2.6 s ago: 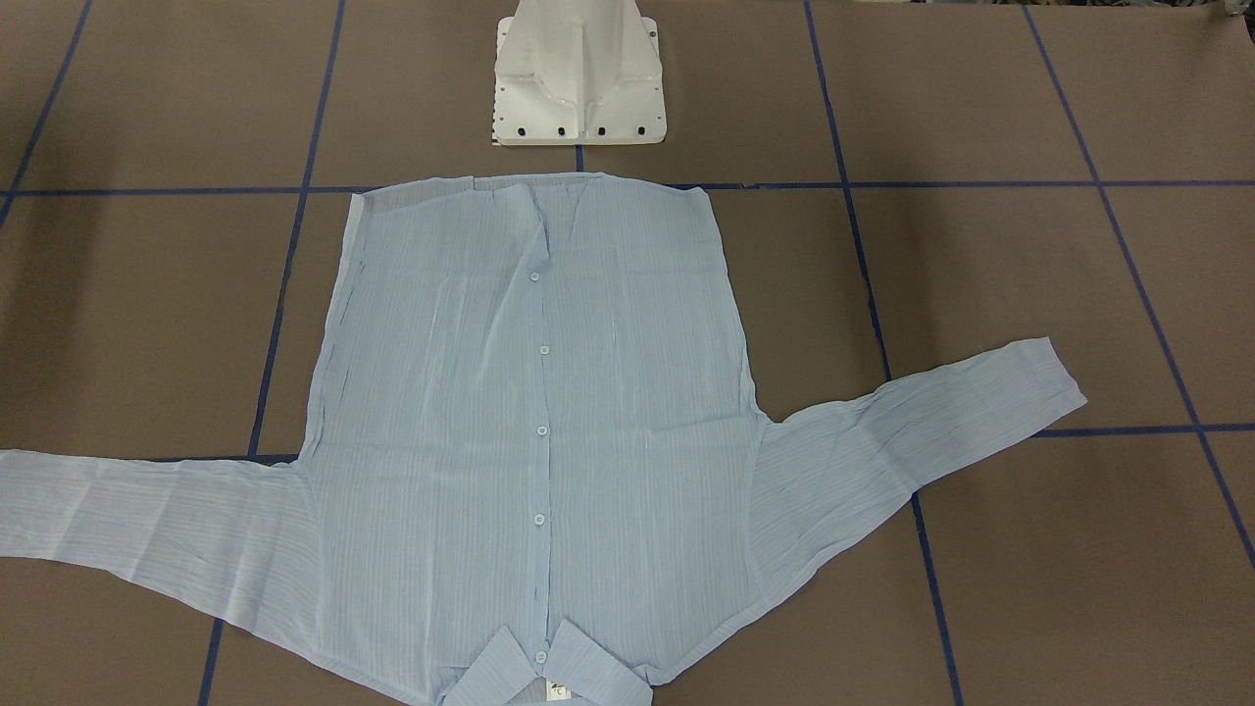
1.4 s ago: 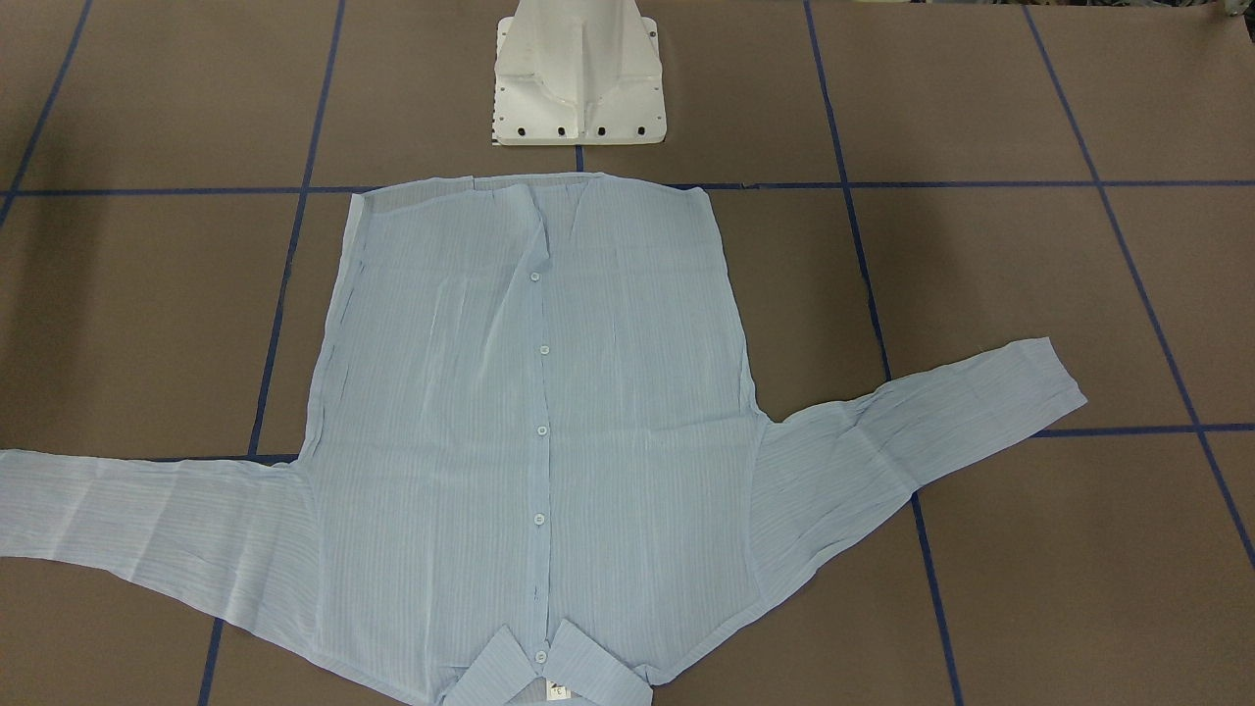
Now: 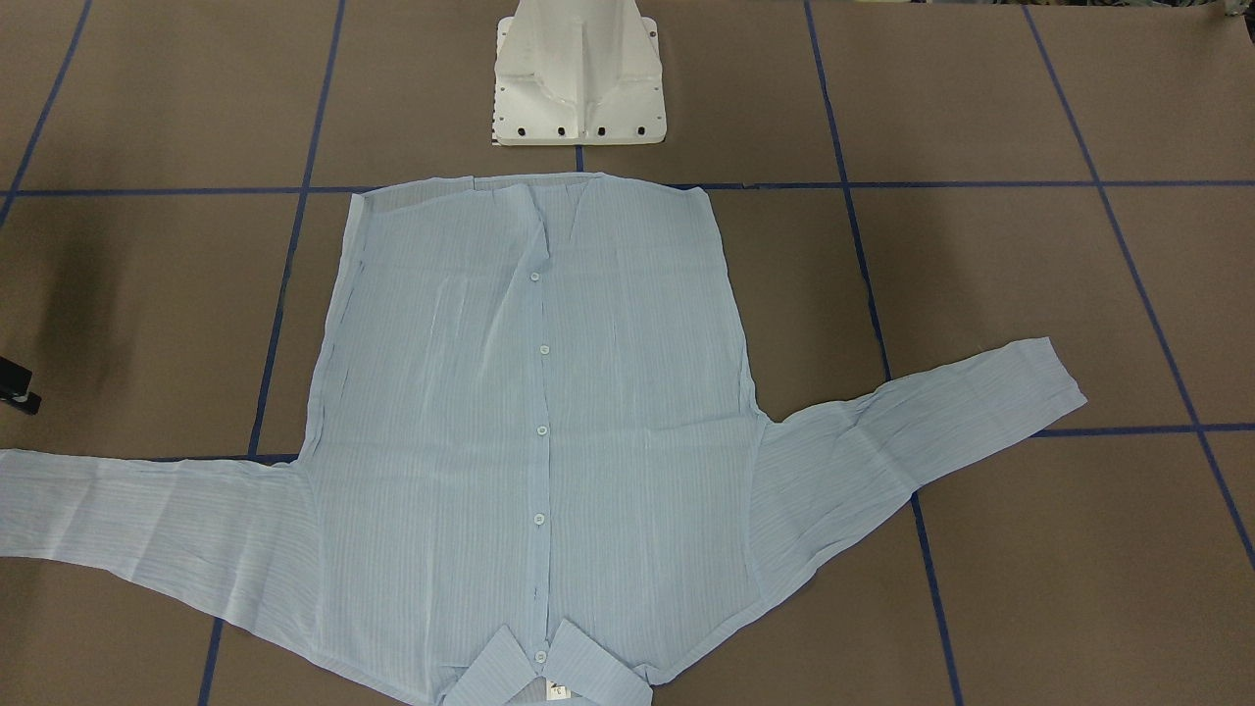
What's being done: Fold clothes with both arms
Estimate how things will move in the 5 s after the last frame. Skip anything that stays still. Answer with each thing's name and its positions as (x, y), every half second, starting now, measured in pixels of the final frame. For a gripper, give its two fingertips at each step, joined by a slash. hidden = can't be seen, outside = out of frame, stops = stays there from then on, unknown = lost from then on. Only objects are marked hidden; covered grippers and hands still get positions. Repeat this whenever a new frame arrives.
robot's right gripper: (34, 406)/outside outside outside outside outside outside outside outside outside stops

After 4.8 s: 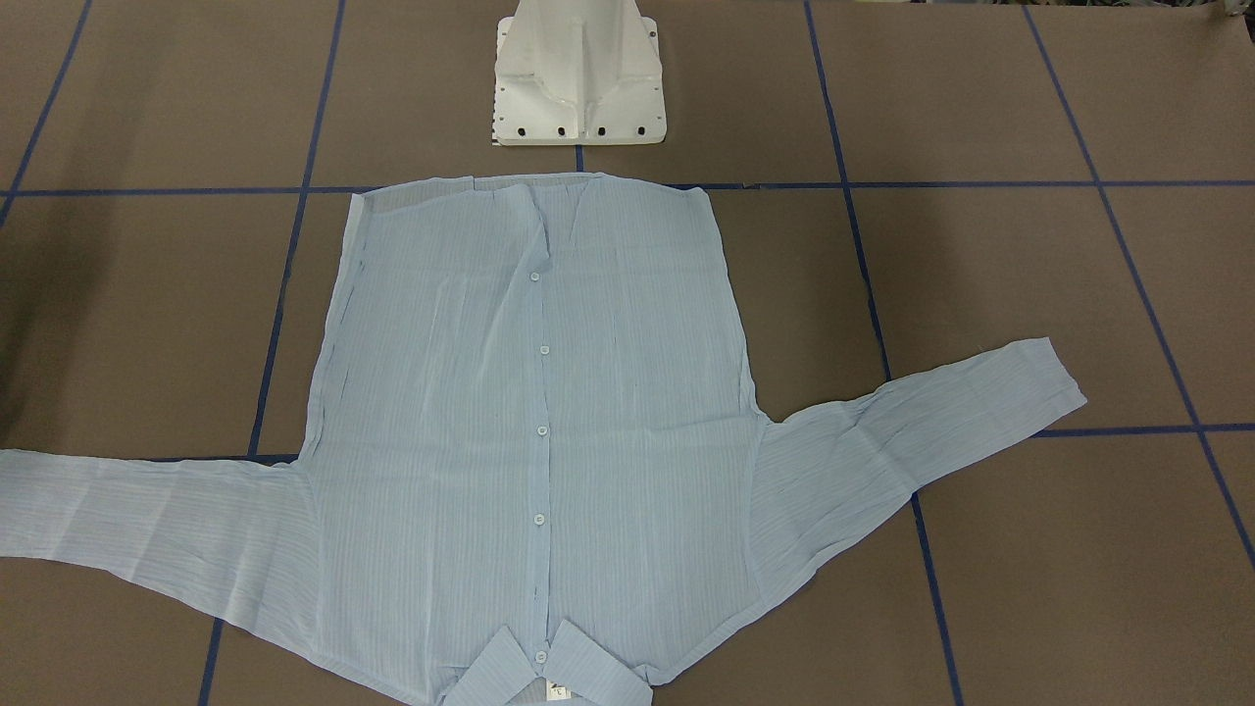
light blue button-up shirt: (537, 449) (537, 449) (536, 449) (535, 449) (535, 449) (546, 447) (556, 445) (565, 443) stops
robot's right gripper: outside outside outside outside outside outside (130, 480)/(127, 481) (423, 466)/(420, 467) (534, 468)/(532, 469) (591, 470)/(589, 471) (691, 422)/(666, 436)

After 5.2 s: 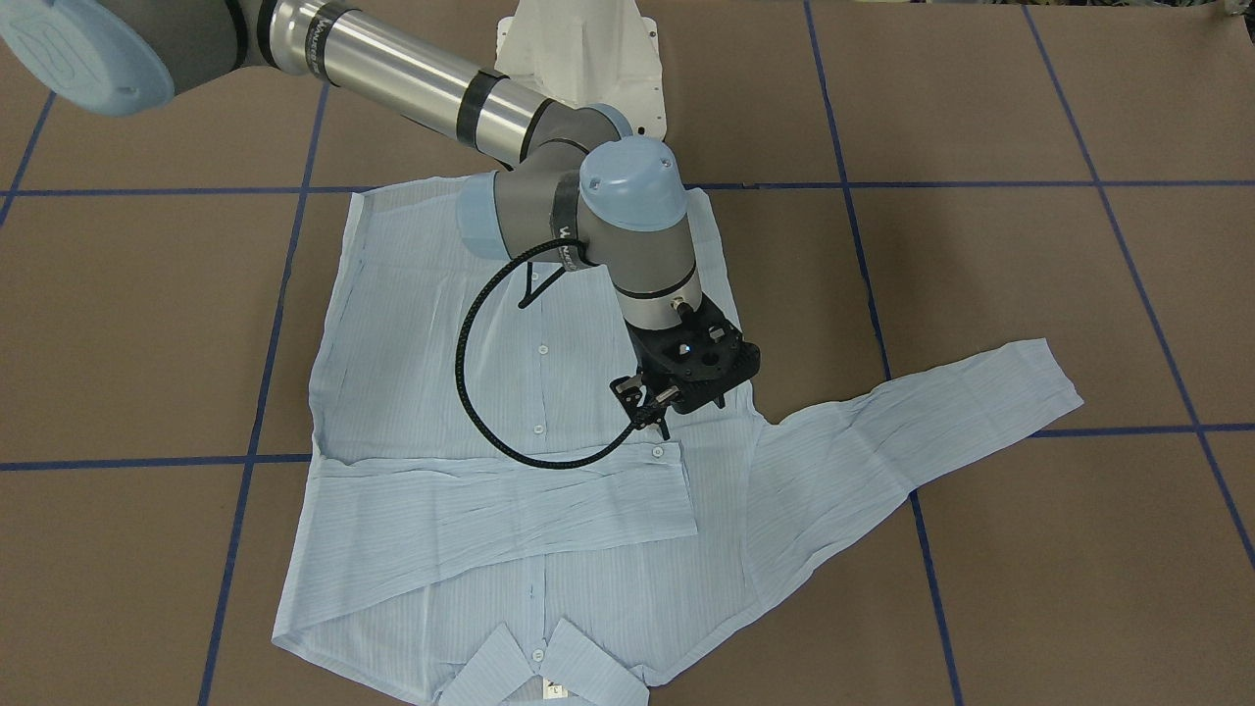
robot's left gripper: outside outside outside/(1225, 325) (1210, 330)/(1148, 332) (1193, 338)/(1136, 348) (1127, 343)/(1077, 355) (1069, 344)/(1029, 357) (1064, 346)/(1029, 358) (1062, 348)/(1032, 359) (1052, 348)/(1026, 356) (1047, 349)/(1029, 355)
robot's right gripper: (712, 411)/(670, 435) (691, 407)/(617, 439) (489, 428)/(403, 453) (273, 433)/(180, 466) (127, 436)/(27, 473) (112, 423)/(12, 459) (111, 421)/(11, 456) (113, 420)/(13, 456) (119, 419)/(20, 456) stops

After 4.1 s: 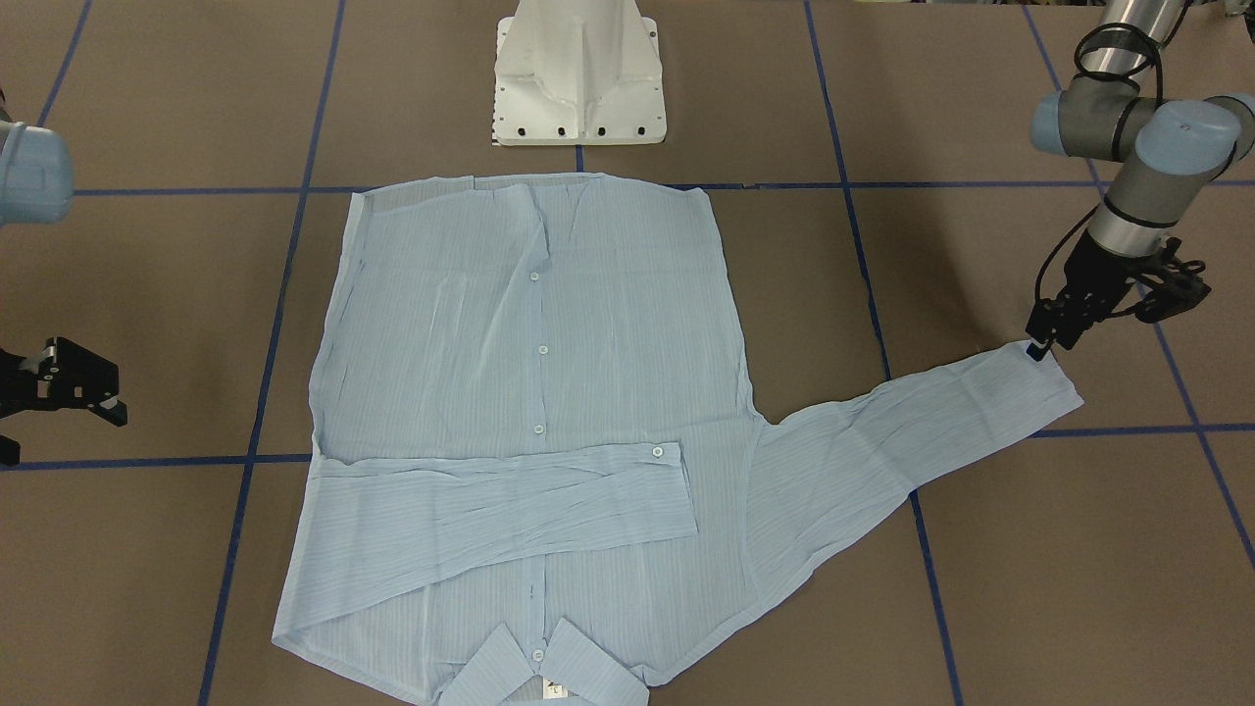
light blue button-up shirt: (575, 441) (575, 441) (578, 441) (579, 441) (577, 440) (575, 439) (565, 440) (554, 441) (548, 440) stops
robot's left gripper: (1061, 348)/(1031, 359) (1051, 348)/(1026, 356) (1047, 349)/(1029, 355) (1040, 347)/(1039, 347) (1026, 332)/(1025, 332) (990, 327)/(989, 327) (903, 351)/(902, 352) (781, 395)/(780, 395) (677, 443)/(676, 443) (608, 427)/(607, 427) (567, 417)/(566, 418)
robot's right gripper: (120, 419)/(21, 456) (122, 419)/(23, 455) (122, 418)/(23, 455) (122, 418)/(23, 455) (114, 416)/(15, 451) (101, 407)/(3, 440) (87, 366)/outside (80, 340)/outside (75, 334)/outside stops

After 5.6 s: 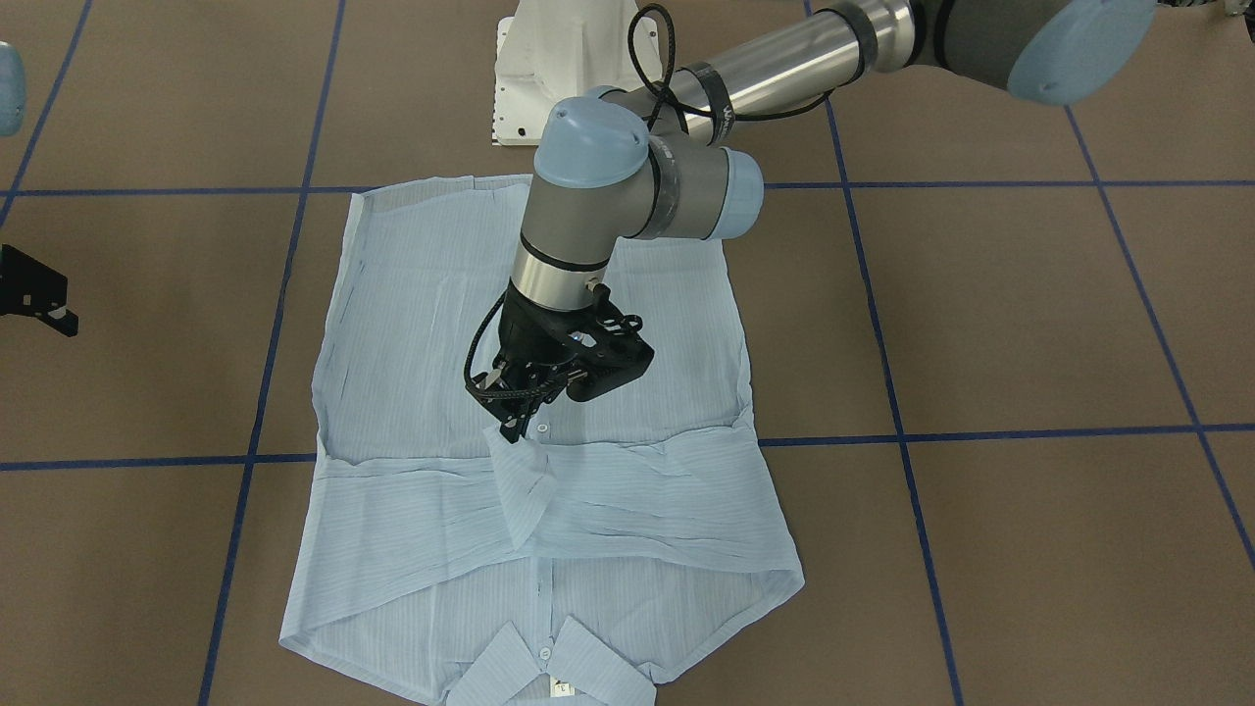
robot's left gripper: (512, 437)/(511, 438) (499, 449)/(497, 449) (485, 451)/(484, 450) (483, 464)/(482, 464) (447, 442)/(423, 433) (471, 430)/(398, 401) (556, 403)/(481, 374) (706, 324)/(630, 298) (797, 285)/(725, 265) (824, 267)/(753, 248) (824, 257)/(753, 237)
robot's right gripper: (71, 329)/outside (68, 329)/outside (64, 330)/outside (61, 331)/outside (60, 331)/outside (66, 327)/outside (83, 314)/outside (157, 280)/(70, 298) (287, 230)/(205, 240) (375, 191)/(304, 197) (367, 185)/(300, 191)

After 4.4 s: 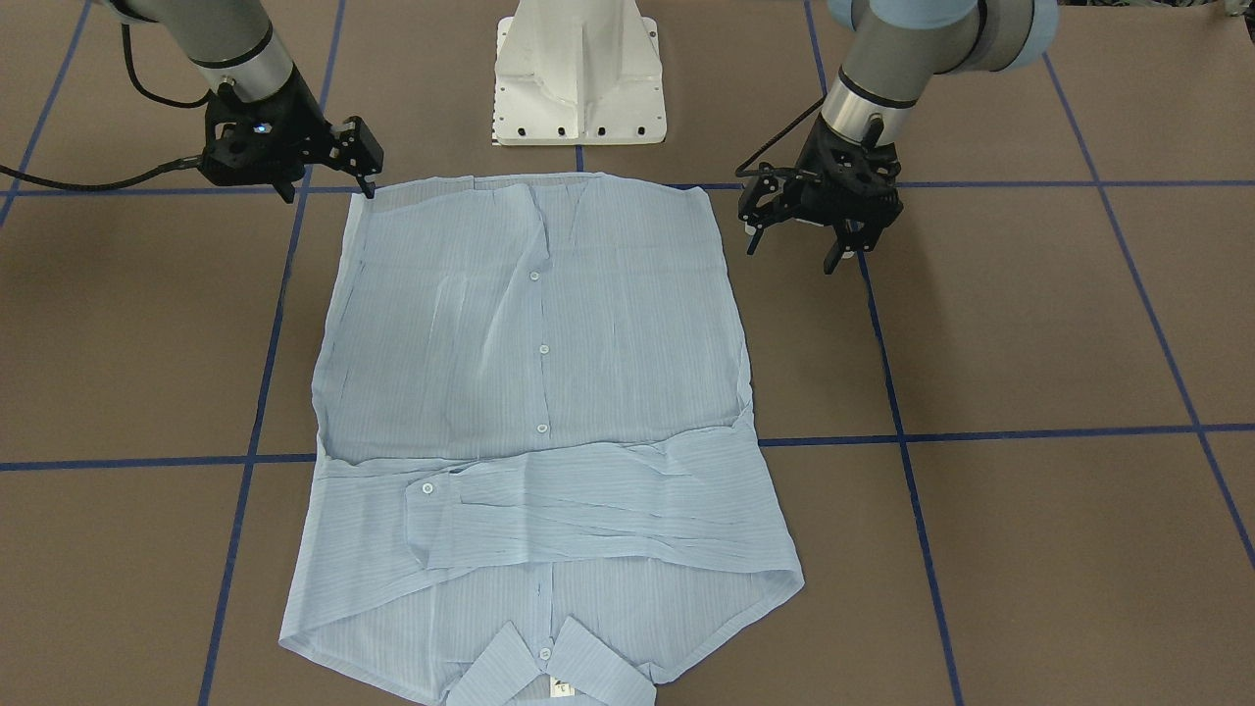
robot's left gripper: (821, 273)/(751, 254) (825, 259)/(754, 239) (820, 255)/(750, 235) (815, 256)/(745, 235) (816, 256)/(745, 236) (815, 256)/(745, 236) (815, 256)/(745, 236) (815, 256)/(745, 236) (816, 257)/(746, 237) (803, 245)/(736, 233) (740, 199)/(685, 198)
robot's right gripper: (366, 197)/(292, 202) (368, 184)/(301, 190) (367, 195)/(302, 199) (381, 202)/(318, 205) (388, 198)/(340, 201) (381, 208)/(336, 211) (380, 212)/(341, 214) (368, 216)/(353, 217) stops

